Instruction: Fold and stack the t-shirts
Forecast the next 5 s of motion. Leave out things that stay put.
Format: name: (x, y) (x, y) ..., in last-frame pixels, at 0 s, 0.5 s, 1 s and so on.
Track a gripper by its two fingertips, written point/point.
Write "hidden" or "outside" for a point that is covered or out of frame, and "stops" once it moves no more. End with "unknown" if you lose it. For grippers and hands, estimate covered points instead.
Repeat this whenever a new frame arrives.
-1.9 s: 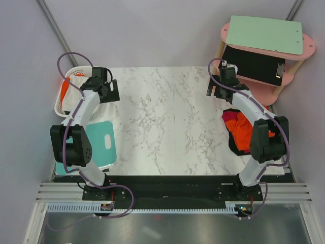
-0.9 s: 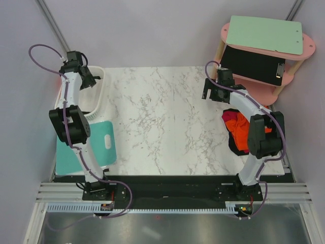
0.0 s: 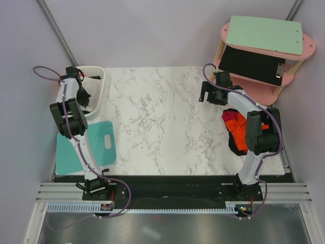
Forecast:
white and green t-shirt: (82, 95) (85, 94) (102, 92) (134, 107) (165, 121) stops
robot's left gripper: (87, 107)/(87, 107) (79, 87)/(79, 87) (129, 64)/(129, 64) (147, 83)/(147, 83) (122, 126)/(134, 116) (156, 105)/(173, 104) (167, 111)/(181, 115) (166, 115)/(166, 115) (144, 107)/(144, 107) (109, 107)/(109, 107) (100, 110)/(115, 110)
robot's right gripper: (200, 100)/(214, 103) (197, 102)/(211, 105) (198, 104)/(212, 106) (199, 103)/(214, 106) (196, 109)/(210, 111) (189, 122)/(204, 123) (192, 117)/(197, 117) (192, 116)/(192, 116) (196, 115)/(196, 115) (207, 112)/(207, 112) (202, 115)/(217, 116)

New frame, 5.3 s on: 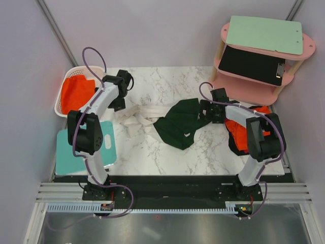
white and green t-shirt: (167, 121) (167, 121) (166, 122) (166, 123) (167, 123) (168, 123) (168, 123) (167, 121) (165, 117) (162, 106) (160, 105)
robot's left gripper: (98, 111)/(114, 110) (98, 112)/(114, 111) (97, 112)/(114, 111) (99, 110)/(115, 110) (124, 109)/(141, 110) (131, 107)/(147, 108) (135, 107)/(138, 107) (121, 97)/(121, 97) (106, 85)/(106, 85) (92, 79)/(92, 79) (65, 87)/(65, 87)
robot's right gripper: (198, 119)/(212, 122) (200, 111)/(209, 119) (198, 120)/(199, 121) (202, 121)/(202, 121) (202, 108)/(202, 108) (198, 102)/(198, 102) (198, 102)/(198, 102) (197, 98)/(197, 98) (201, 86)/(201, 86) (209, 73)/(209, 73) (243, 68)/(243, 68)

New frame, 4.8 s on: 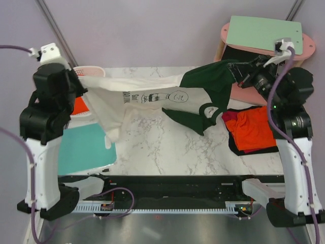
white and green t-shirt: (160, 98) (160, 119) (173, 127) (169, 137) (166, 134) (165, 135) (166, 137) (165, 146) stops
robot's left gripper: (77, 79)/(77, 79) (50, 101)/(50, 101) (76, 81)/(76, 81) (114, 97)/(114, 97) (111, 85)/(111, 85) (107, 91)/(107, 91) (106, 100)/(106, 100) (105, 107)/(105, 107) (94, 112)/(111, 110) (95, 111)/(111, 110) (114, 114)/(114, 114)
robot's right gripper: (231, 63)/(231, 63) (271, 79)/(271, 79) (250, 46)/(250, 46) (211, 77)/(211, 77) (204, 78)/(204, 78) (201, 81)/(201, 81) (207, 88)/(207, 88) (213, 119)/(213, 119) (214, 140)/(214, 140) (208, 134)/(223, 136) (200, 136)/(200, 136)

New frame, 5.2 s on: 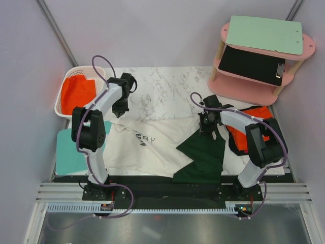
white and green t-shirt: (165, 148) (166, 143) (167, 129) (167, 127) stops
robot's left gripper: (118, 117)/(118, 117) (123, 125)/(123, 125) (126, 109)/(126, 109) (111, 108)/(127, 105) (119, 125)/(128, 118) (122, 120)/(126, 117) (120, 119)/(124, 116) (121, 117)/(121, 117) (115, 108)/(115, 108) (113, 111)/(115, 109) (114, 115)/(117, 113)
robot's right gripper: (200, 134)/(200, 134) (196, 121)/(196, 121) (196, 109)/(196, 109) (197, 107)/(197, 107) stops

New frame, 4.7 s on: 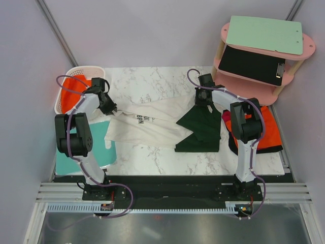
robot's left gripper: (113, 113)/(116, 111) (115, 116)/(115, 116) (105, 107)/(105, 107) (105, 114)/(106, 113) (99, 116)/(109, 109) (105, 113)/(113, 107) (113, 109)/(113, 109) (112, 87)/(112, 87) (116, 84)/(116, 84) (119, 89)/(119, 89) (116, 107)/(116, 107)
robot's right gripper: (196, 106)/(196, 106) (196, 106)/(196, 106) (199, 105)/(199, 105) (204, 103)/(204, 103) stops

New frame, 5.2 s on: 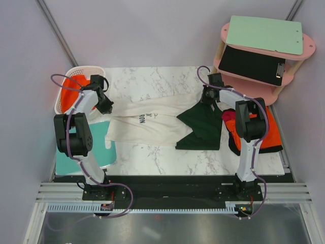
robot's left gripper: (110, 112)/(110, 112) (108, 109)/(108, 109) (100, 107)/(113, 98) (107, 123)/(121, 115) (104, 145)/(118, 136) (104, 143)/(114, 135) (110, 139)/(110, 139) (109, 137)/(109, 137) (108, 142)/(108, 142) (109, 150)/(109, 150) (104, 153)/(116, 142)
robot's right gripper: (201, 103)/(201, 103) (201, 103)/(201, 103) (202, 104)/(202, 104) (204, 102)/(204, 102) (193, 121)/(193, 121) (160, 105)/(160, 105) (142, 112)/(142, 112) (135, 108)/(135, 108) (138, 109)/(138, 109) (139, 107)/(139, 107) (147, 107)/(147, 107)

